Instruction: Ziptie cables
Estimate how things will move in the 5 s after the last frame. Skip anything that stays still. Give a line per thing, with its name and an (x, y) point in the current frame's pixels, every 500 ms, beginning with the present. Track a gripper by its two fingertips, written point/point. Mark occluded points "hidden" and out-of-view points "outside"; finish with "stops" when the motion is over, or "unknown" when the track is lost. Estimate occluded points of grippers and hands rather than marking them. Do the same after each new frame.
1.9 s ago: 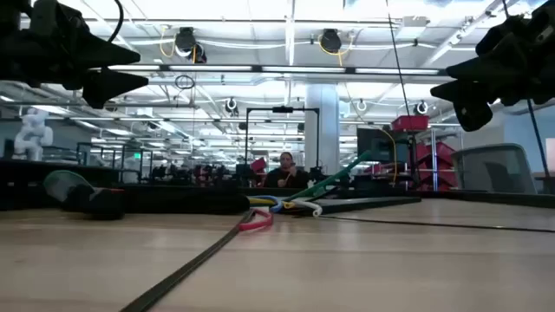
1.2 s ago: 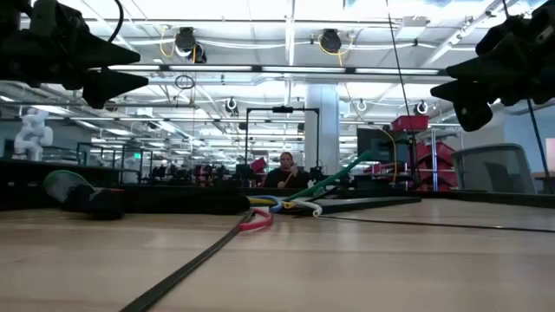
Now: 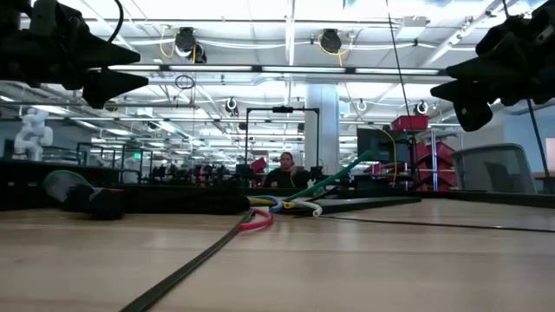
robot's right gripper: (443, 77)/(430, 95) (443, 77)/(430, 95) (443, 77)/(430, 96) (443, 77)/(430, 95) (443, 77)/(430, 95) (443, 77)/(430, 95) (443, 77)/(430, 95) (443, 77)/(430, 95) (442, 77)/(430, 96) (439, 16)/(427, 41) outside

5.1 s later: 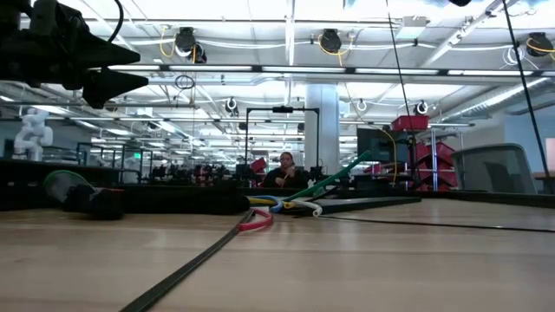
black zip tie: (194, 263) (194, 263) (194, 263) (194, 263) (194, 263) (194, 263) (194, 263) (197, 264) (211, 265) (225, 266) (227, 263)
robot's left gripper: (148, 83)/(140, 62) (148, 83)/(140, 62) (148, 83)/(140, 62) (148, 82)/(140, 61) (148, 82)/(144, 62) (150, 64)/(147, 54) (199, 13)/(199, 13) (246, 95)/(246, 95) (255, 185)/(255, 185) (244, 232)/(244, 232) (222, 251)/(222, 251)
robot's right gripper: outside outside/(516, 27) outside outside outside outside/(540, 23) (451, 69)/(451, 70) (403, 49)/(403, 49) (415, 32)/(415, 32) stops

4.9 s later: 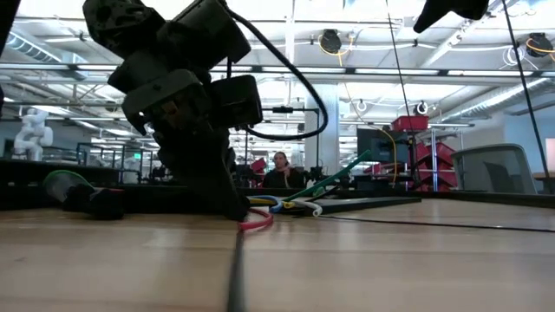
multicolored cable bundle: (271, 202) (267, 200) (263, 198) stops
black zip tie: (432, 224) (432, 224) (432, 224) (432, 224) (432, 224) (432, 224) (432, 224) (432, 224) (432, 224) (432, 224) (421, 223)
black zip tie: (237, 267) (186, 246) (135, 225) (104, 212) stops
green-cuffed work glove: (85, 196) (94, 196) (102, 195) (108, 195) stops
robot's left gripper: (226, 249)/(226, 249) (216, 244)/(216, 244) (208, 196)/(208, 196) (236, 142)/(237, 138) (272, 66)/(274, 40) (272, 69)/(273, 45) (269, 73)/(272, 48) stops
robot's right gripper: (416, 32)/(416, 32) (416, 32)/(416, 32) (416, 32)/(416, 32) (417, 31)/(417, 31) outside outside outside outside outside outside outside

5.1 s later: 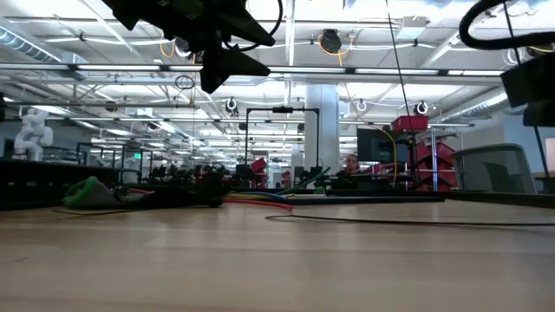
black zip tie: (418, 223) (360, 185) (347, 127) (349, 191) (350, 216) (350, 216) (350, 216) (350, 216) (360, 215) (387, 216) (340, 225)
robot's left gripper: (269, 74)/(274, 47) (268, 74)/(272, 48) (236, 85)/(236, 65) (213, 43)/(215, 27) (198, 46)/(200, 31) (193, 52)/(195, 38) (193, 54)/(196, 40) stops
robot's right gripper: outside (501, 147)/(501, 147) (449, 87)/(449, 87) (414, 70)/(414, 70) (485, 140)/(485, 143) (480, 177)/(489, 191) (471, 219)/(472, 217) (465, 231)/(467, 231) (479, 242)/(480, 242) (481, 188)/(481, 188) (520, 153)/(519, 155)

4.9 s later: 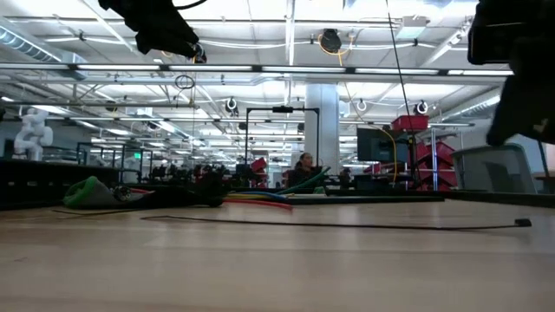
black zip tie: (340, 225) (340, 225) (341, 225) (347, 225) (347, 224) (346, 224) (345, 224) (344, 225) (344, 226) (351, 227) (356, 228)
robot's left gripper: (193, 55)/(196, 43) (191, 58)/(193, 47) (190, 59)/(194, 49) (188, 62)/(192, 52) (188, 62)/(191, 53) (188, 62)/(191, 53) (187, 63)/(191, 54) (187, 63)/(191, 55) (185, 65)/(189, 58) stops
robot's right gripper: (493, 140)/(492, 141) (523, 216)/(505, 221) (527, 252)/(511, 250) (530, 272)/(529, 271) (472, 198)/(472, 198) (511, 178)/(510, 178) (541, 223)/(512, 224) (520, 236)/(505, 234) (535, 262)/(528, 261) outside/(538, 266) outside

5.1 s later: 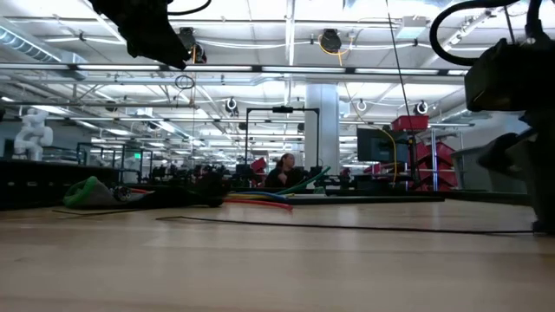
black zip tie: (356, 228) (338, 231) (258, 250) (258, 255) (258, 255) (258, 255) (259, 255) (265, 253) (283, 242) (301, 232) (312, 225)
robot's left gripper: (183, 67)/(187, 60) (183, 67)/(187, 59) (184, 67)/(188, 59) (183, 67)/(187, 59) (183, 67)/(187, 59) (183, 67)/(188, 60) (183, 67)/(187, 60) (183, 67)/(187, 60) (183, 67)/(187, 60) (185, 65)/(190, 58) (198, 49)/(203, 40)
robot's right gripper: outside outside (475, 171)/(475, 171) (485, 172)/(480, 176) (505, 224)/(479, 223) (498, 233)/(477, 231) (500, 259)/(485, 255) (528, 265)/(500, 258) (534, 267)/(516, 263) (501, 252)/(500, 252) (421, 157)/(421, 157)

